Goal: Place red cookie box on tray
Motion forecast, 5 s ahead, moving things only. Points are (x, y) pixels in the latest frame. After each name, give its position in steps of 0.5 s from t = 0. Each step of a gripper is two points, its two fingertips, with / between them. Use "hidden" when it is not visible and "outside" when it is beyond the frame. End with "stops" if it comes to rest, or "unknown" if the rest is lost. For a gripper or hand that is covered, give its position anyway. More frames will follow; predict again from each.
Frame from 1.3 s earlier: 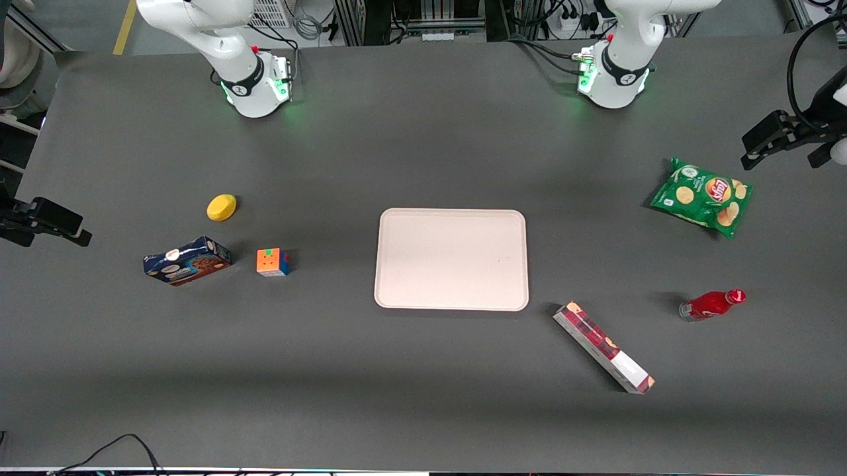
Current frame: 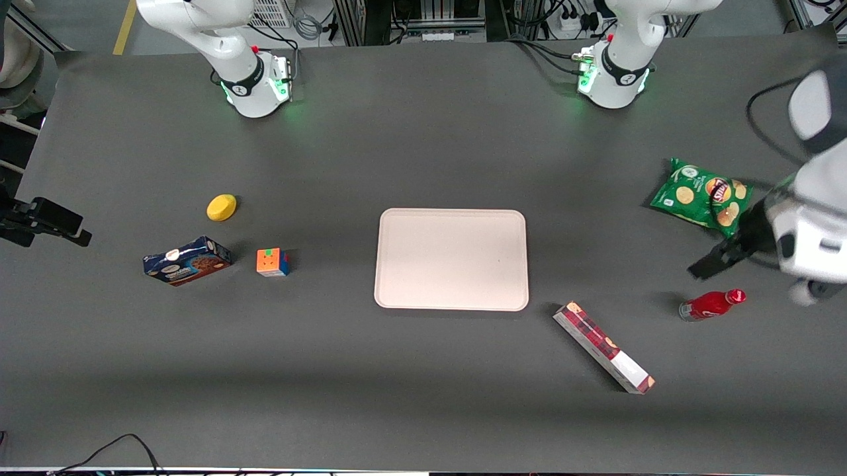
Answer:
red cookie box: (603, 348) (603, 348) (603, 348) (603, 348) (603, 348) (608, 350) (641, 326) (631, 271) (571, 248) (541, 246) (524, 247)
gripper: (692, 273)/(730, 246) (641, 347)/(668, 316) (611, 363)/(633, 332) (607, 370)/(628, 340) (603, 368)/(618, 348) (607, 364)/(613, 357) (640, 348)/(648, 344) (631, 289)/(642, 288) (557, 252)/(568, 253) (513, 259)/(522, 260) (504, 252)/(512, 253)

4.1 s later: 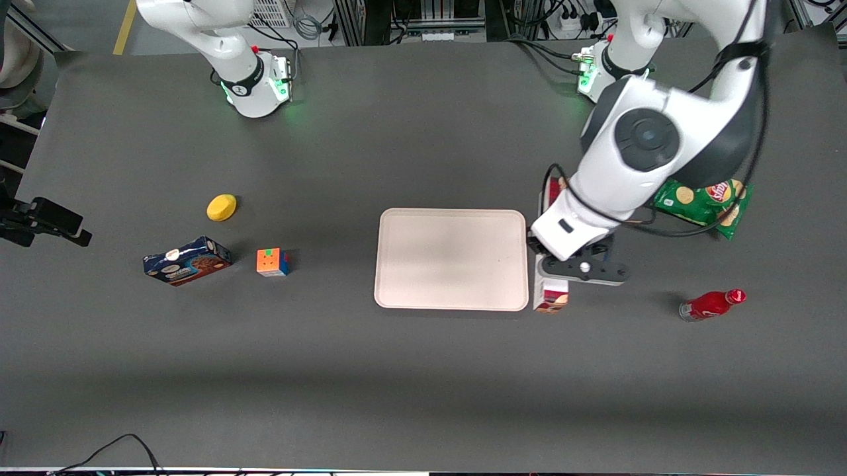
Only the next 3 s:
red cookie box: (553, 245) (536, 246) (520, 247) (504, 249) (507, 254) stops
gripper: (545, 258)/(555, 259) (507, 257)/(515, 257) (501, 253)/(509, 253) (499, 259)/(507, 260) (500, 265)/(512, 265) (489, 274)/(527, 274) (572, 268)/(620, 267)

